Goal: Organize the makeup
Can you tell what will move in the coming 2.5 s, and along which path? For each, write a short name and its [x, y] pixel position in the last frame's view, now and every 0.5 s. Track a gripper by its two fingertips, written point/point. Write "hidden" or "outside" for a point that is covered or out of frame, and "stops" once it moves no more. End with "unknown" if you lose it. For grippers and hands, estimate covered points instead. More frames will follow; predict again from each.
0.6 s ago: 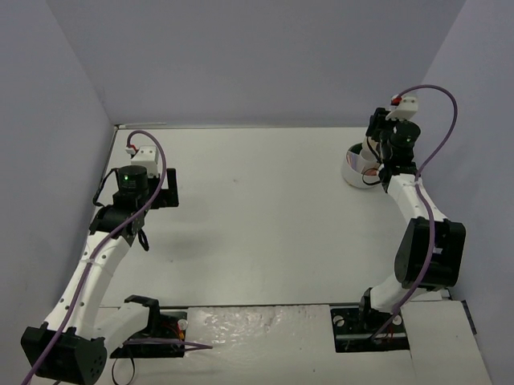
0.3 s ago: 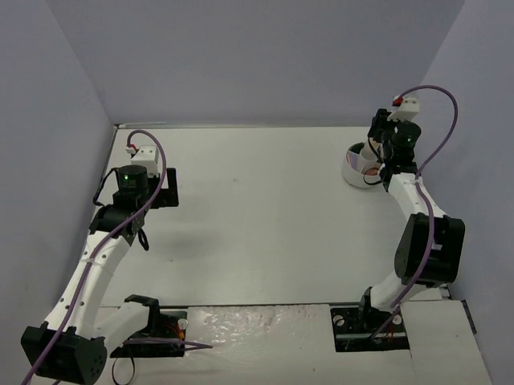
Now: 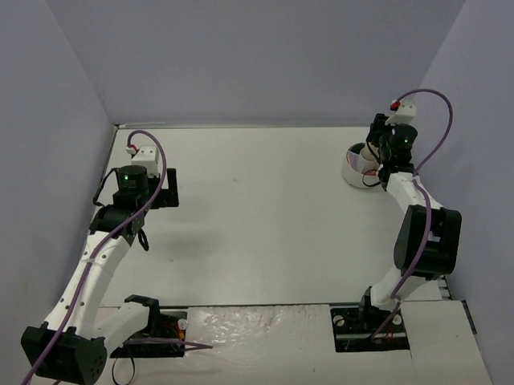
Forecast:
robot's right gripper: [375, 124]/[387, 126] [371, 139]/[383, 140] [362, 141]/[387, 143] [388, 115]/[423, 123] [382, 166]/[418, 176] [385, 189]/[424, 198]

